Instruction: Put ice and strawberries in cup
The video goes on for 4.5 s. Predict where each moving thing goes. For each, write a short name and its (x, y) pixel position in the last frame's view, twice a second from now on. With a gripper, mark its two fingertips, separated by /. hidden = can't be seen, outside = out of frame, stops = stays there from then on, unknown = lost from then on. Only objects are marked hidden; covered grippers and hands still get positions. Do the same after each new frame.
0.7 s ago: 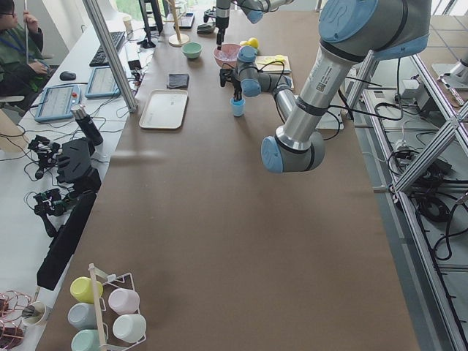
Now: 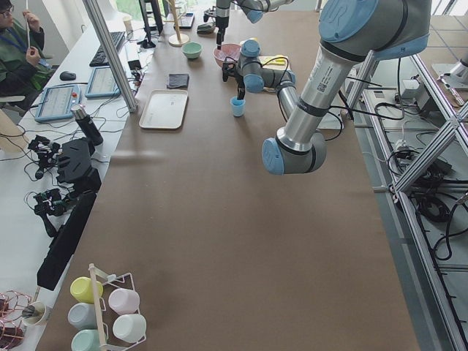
robot's left gripper: (238, 99)/(238, 85) (215, 112)/(220, 98) (197, 130)/(204, 117) (186, 153)/(193, 139) (176, 193)/(186, 176) (193, 229)/(201, 207) (200, 241)/(207, 217) (199, 241)/(206, 217) (198, 235)/(205, 211) (199, 236)/(206, 212)
robot's right gripper: (218, 47)/(220, 40) (216, 42)/(218, 35) (213, 29)/(214, 22) (218, 12)/(218, 6) (225, 2)/outside outside outside (219, 1)/outside stops

